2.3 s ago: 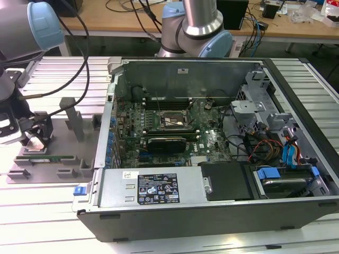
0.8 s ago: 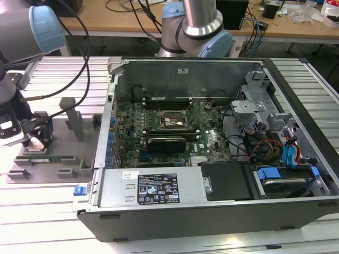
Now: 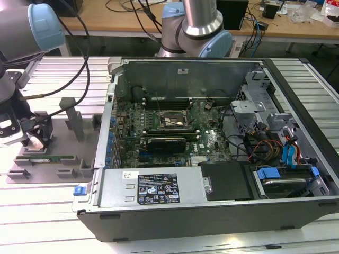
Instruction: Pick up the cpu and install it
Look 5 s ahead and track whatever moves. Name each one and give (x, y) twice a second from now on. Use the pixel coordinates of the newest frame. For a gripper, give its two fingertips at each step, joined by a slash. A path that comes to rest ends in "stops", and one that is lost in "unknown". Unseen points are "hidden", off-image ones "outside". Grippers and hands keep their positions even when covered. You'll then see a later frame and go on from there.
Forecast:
silver CPU chip: (35, 143) (33, 141) (31, 139) (29, 137) (26, 134) (24, 131) (21, 127) (18, 122) (15, 117) (11, 111) (8, 104)
gripper: (49, 146)/(32, 146) (49, 145)/(32, 145) (47, 143)/(30, 143) (45, 140)/(27, 140) (42, 135)/(23, 135) (40, 133)/(22, 133) (38, 130)/(19, 129) (35, 124)/(15, 124) (32, 120)/(12, 120) (30, 116)/(10, 116) (27, 112)/(6, 111)

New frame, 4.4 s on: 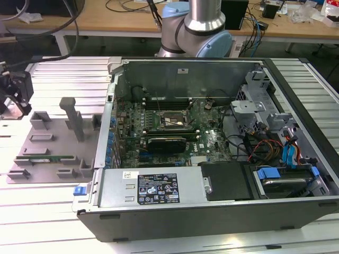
silver CPU chip: (12, 112) (9, 105) (5, 99) (1, 91) (0, 84) hidden hidden hidden hidden hidden hidden
gripper: (30, 117)/(10, 116) (28, 113)/(7, 112) (23, 105)/(2, 105) (19, 97)/outside (14, 88)/outside (8, 78)/outside outside outside (5, 59)/outside (17, 59)/outside (27, 59)/(2, 59)

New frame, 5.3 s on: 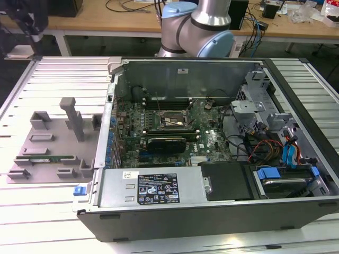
silver CPU chip: (20, 52) (36, 52) (55, 52) (72, 52) (85, 52) (101, 52) (117, 52) (133, 52) (149, 52) (165, 52) (171, 57)
gripper: (36, 59)/(11, 59) (55, 59)/(30, 59) (70, 59)/(45, 59) (86, 59)/(62, 59) (100, 59)/(75, 59) (112, 59)/(88, 59) (131, 59)/(107, 58) (144, 59)/(121, 58) (157, 59)/(134, 58) (176, 59)/(153, 58) (185, 60)/(162, 60)

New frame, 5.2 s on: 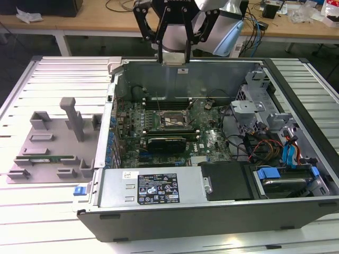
silver CPU chip: (174, 59) (174, 65) (173, 71) (173, 76) (173, 83) (174, 87) (174, 92) (175, 96) (175, 98) (176, 100) (176, 102)
gripper: (185, 63)/(162, 62) (184, 69)/(162, 69) (184, 75)/(162, 75) (184, 80)/(163, 80) (183, 87)/(163, 87) (183, 93)/(163, 93) (183, 96)/(164, 96) (185, 100)/(166, 100) (186, 102)/(168, 102) (186, 105)/(168, 105) (186, 108)/(168, 108)

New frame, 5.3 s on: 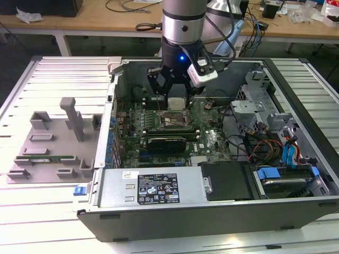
gripper: (185, 107)/(168, 107) (181, 104)/(164, 105) (181, 104)/(164, 105) (181, 104)/(164, 105) (181, 104)/(164, 105) (181, 106)/(164, 104) (181, 106)/(164, 104) (180, 108)/(165, 103) (180, 109)/(165, 103) stops

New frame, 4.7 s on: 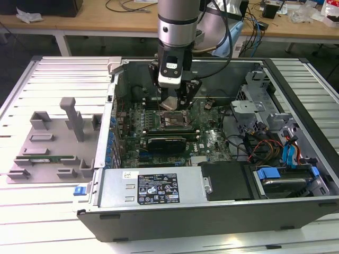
silver CPU chip: (170, 104) (170, 104) (170, 104) (170, 104) (170, 105) (170, 105) (171, 105) (171, 106) (171, 107) (171, 109) (171, 111)
gripper: (179, 110)/(166, 102) (178, 110)/(166, 102) (177, 111)/(166, 102) (176, 112)/(167, 102) (175, 112)/(168, 102) (174, 113)/(169, 102) (173, 113)/(169, 102) (172, 114)/(170, 102) (173, 114)/(170, 103) (173, 117)/(171, 106) (173, 119)/(171, 108)

